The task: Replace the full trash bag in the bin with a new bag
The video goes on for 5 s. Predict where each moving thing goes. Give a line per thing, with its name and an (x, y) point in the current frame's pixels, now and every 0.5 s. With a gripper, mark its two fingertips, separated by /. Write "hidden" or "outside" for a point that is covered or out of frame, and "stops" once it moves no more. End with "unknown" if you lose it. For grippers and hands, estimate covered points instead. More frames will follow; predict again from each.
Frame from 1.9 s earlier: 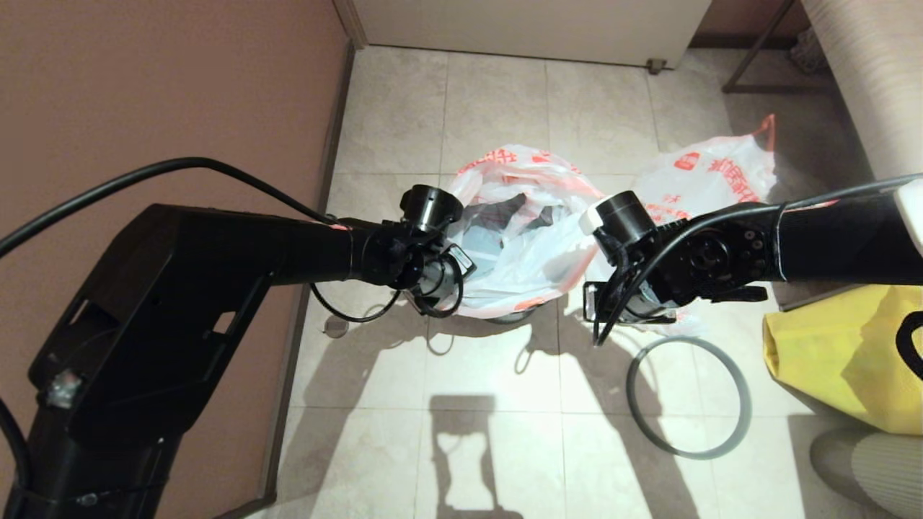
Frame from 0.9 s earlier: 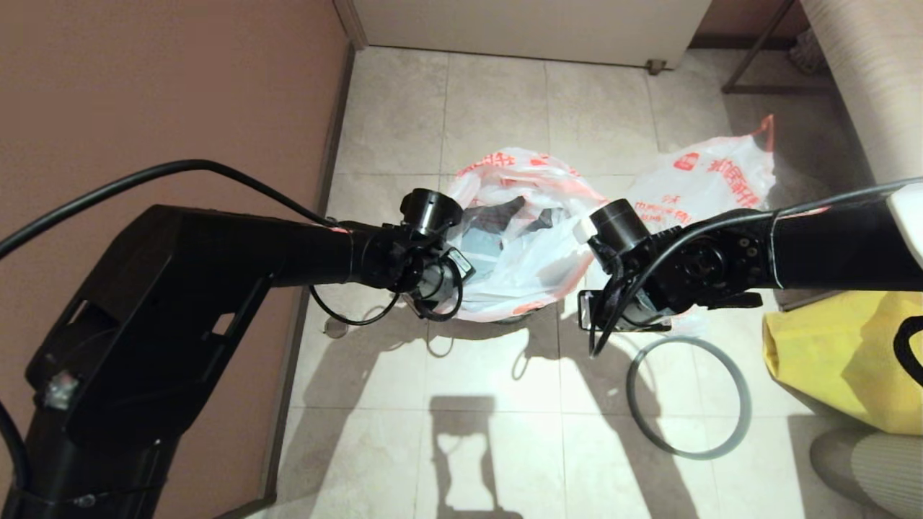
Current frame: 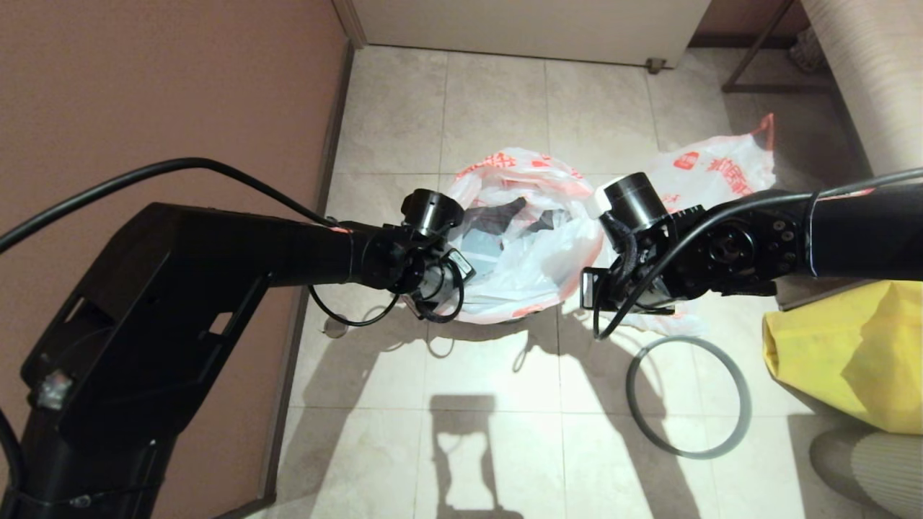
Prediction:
white plastic bag with red print: (519, 236) (515, 235) (512, 235) (511, 237) (509, 247) (511, 256) (512, 262) stops
robot's right gripper: (603, 297)/(606, 297) (561, 262)/(601, 271) (554, 268)/(588, 276) (578, 276)/(579, 276) (583, 306)/(585, 306) (585, 306)/(586, 306) (580, 334)/(592, 335) (547, 340)/(595, 341) (548, 340)/(550, 340) (527, 329)/(528, 329) (546, 332)/(547, 331)

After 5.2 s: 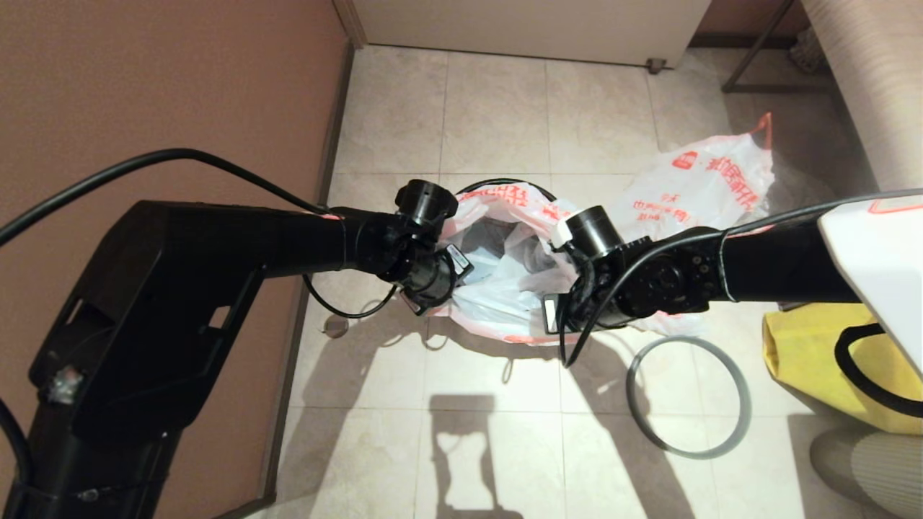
white plastic bag with red print: (515, 264) (519, 258) (519, 258) (543, 275) (553, 288) (557, 297) (561, 307) (568, 315) (573, 315) (579, 314) (583, 312)
black trash bin: (502, 248) (505, 250) (508, 251) (525, 265) (536, 276) (544, 286) (552, 296) (563, 310) (568, 312) (573, 314) (577, 314)
robot's left gripper: (454, 291)/(457, 288) (458, 293)/(462, 290) (467, 301)/(471, 298) (481, 323)/(485, 320) (491, 341)/(495, 338) (495, 349)/(499, 347) (498, 352)/(502, 350) (504, 355)/(508, 353) (502, 350)/(506, 348) (505, 349)/(510, 347) (519, 345)/(524, 343)
robot's right gripper: (561, 319)/(562, 318) (580, 285)/(581, 285) (584, 264)/(586, 264) (602, 242)/(603, 242) (610, 231)/(611, 231) (612, 219)/(613, 219) (590, 228)/(591, 228) (586, 222)/(587, 223) (581, 233)/(582, 233) (572, 222)/(573, 222) (581, 212)/(582, 212)

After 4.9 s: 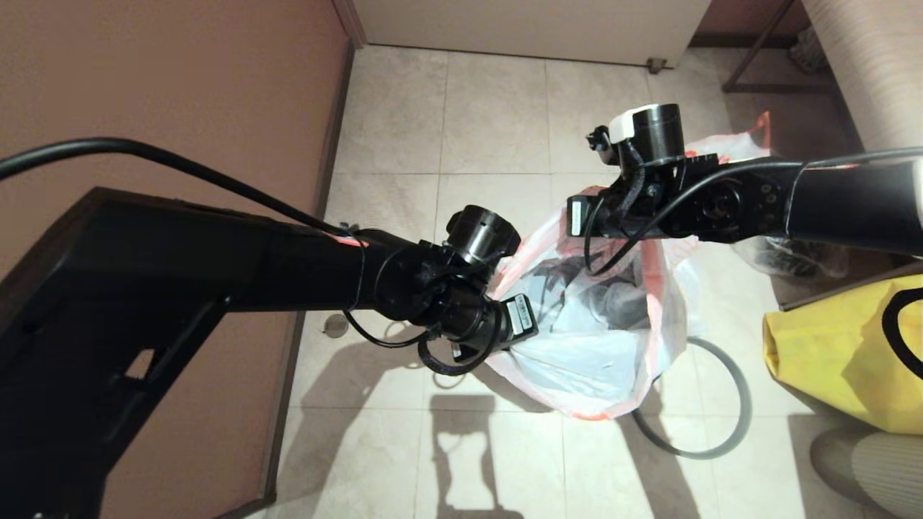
white plastic bag with red print: (583, 313) (584, 309) (570, 289) (542, 264) (510, 240) (530, 244) stops
black trash bin: (577, 314) (579, 313) (569, 307) (549, 290) (527, 268) (548, 269) stops
robot's left gripper: (516, 344)/(521, 342) (521, 339)/(526, 338) (506, 310)/(511, 308) (466, 294)/(470, 292) (426, 277)/(440, 267) (426, 279)/(468, 254) (402, 276)/(437, 258) (349, 303)/(350, 302) (287, 328)/(289, 328) (276, 325)/(278, 325) (347, 304)/(349, 304)
robot's right gripper: (579, 216)/(580, 216) (584, 215)/(585, 215) (588, 226)/(589, 226) (581, 223)/(583, 223) (603, 232)/(605, 232) (632, 245)/(634, 245) (673, 290)/(674, 290) (755, 325)/(757, 324) (776, 334)/(778, 334) (727, 312)/(729, 311) (625, 288)/(679, 279)

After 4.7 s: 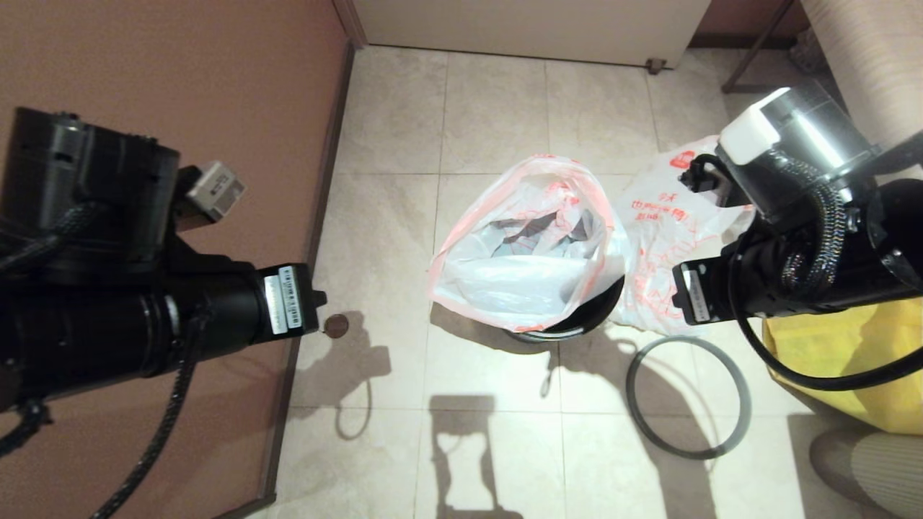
white plastic bag with red print: (531, 245) (530, 245) (528, 245) (532, 245) (535, 250) (535, 263) (537, 272) stops
robot's left gripper: (317, 299)/(318, 298) (350, 290)/(352, 290) (369, 268)/(370, 268) (378, 274)/(379, 274) (387, 284)/(388, 284) (398, 309)/(400, 309) (425, 335)/(427, 335) (458, 314)/(460, 314) (422, 310)/(458, 299) (436, 308)/(481, 293) (450, 298)/(462, 294)
robot's right gripper: (676, 296)/(708, 292) (589, 266)/(652, 260) (576, 265)/(644, 262) (587, 242)/(629, 244) (626, 230)/(627, 230) (636, 291)/(638, 291) (632, 317)/(634, 317) (633, 327)/(635, 327) stops

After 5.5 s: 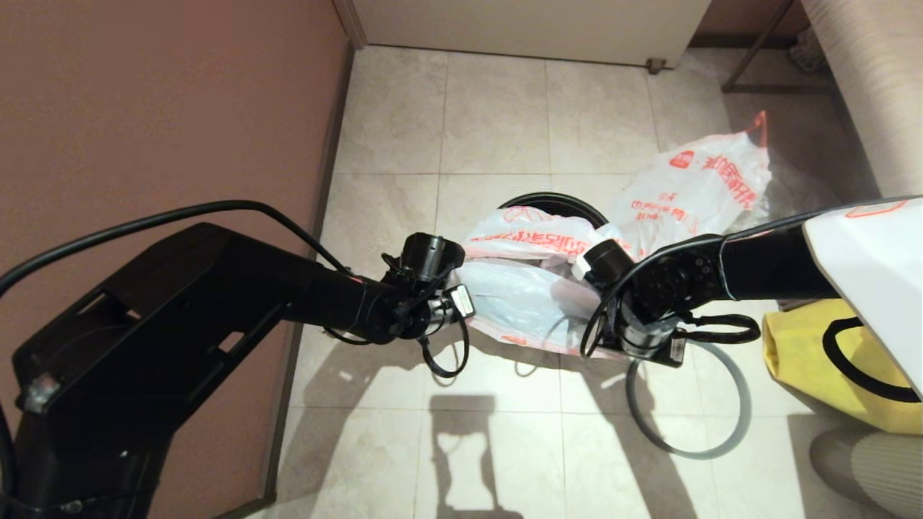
white plastic bag with red print: (537, 280) (535, 272) (539, 273) (542, 276) (545, 281) (552, 281) (560, 283) stops
robot's left gripper: (449, 310)/(450, 309) (440, 296)/(441, 296) (430, 297)/(456, 288) (417, 289)/(451, 279) (449, 283)/(450, 283) (463, 291)/(464, 291) (469, 294)/(470, 294) (472, 293)/(473, 293) (464, 297)/(492, 283) (470, 308)/(514, 286) (488, 302)/(507, 293)
robot's right gripper: (633, 348)/(634, 348) (622, 325)/(623, 325) (615, 321)/(633, 326) (621, 348)/(653, 353) (626, 359)/(627, 359) (610, 342)/(630, 346) (618, 363)/(666, 369) (639, 384)/(641, 384) (643, 379)/(645, 380) (642, 370)/(644, 370) (628, 380)/(629, 380)

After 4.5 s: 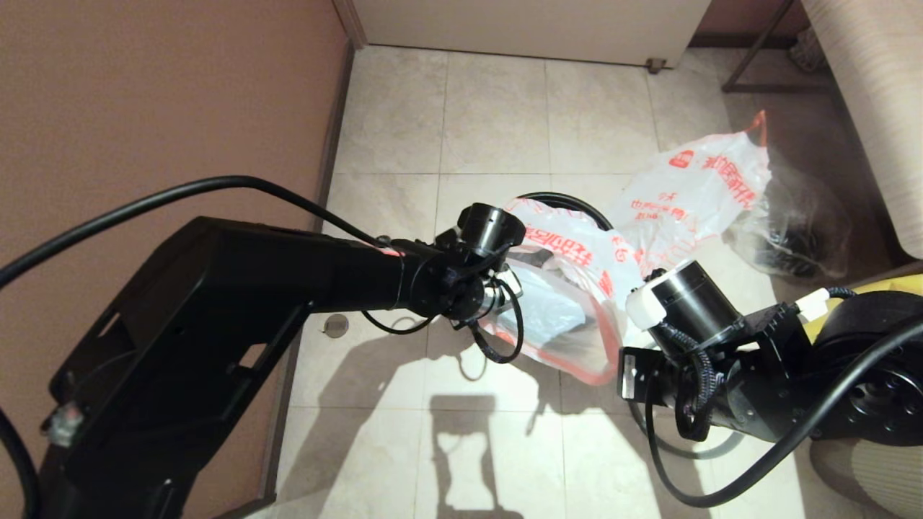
white plastic bag with red print: (562, 287) (562, 283) (561, 283) (563, 277) (566, 273) (571, 275) (578, 282) (590, 298) (599, 311) stops
black trash bin: (551, 267) (552, 267) (561, 268) (560, 268) (561, 270) (566, 274) (573, 281) (585, 296) (595, 309) stops
robot's left gripper: (469, 308)/(513, 287) (486, 304)/(510, 292) (493, 292)/(498, 289) (492, 289)/(497, 286) (492, 294)/(497, 291) (495, 302)/(500, 299) (504, 314)/(510, 311) (517, 330)/(523, 328) (523, 342)/(529, 340) stops
robot's right gripper: (642, 370)/(644, 370) (630, 378)/(631, 378) (602, 355)/(604, 355) (606, 356)/(607, 356) (627, 325)/(628, 325) (637, 296)/(638, 297) (648, 258)/(649, 258) (648, 237)/(650, 237) (646, 217)/(648, 217) (661, 237)/(663, 238) (648, 267)/(665, 267)

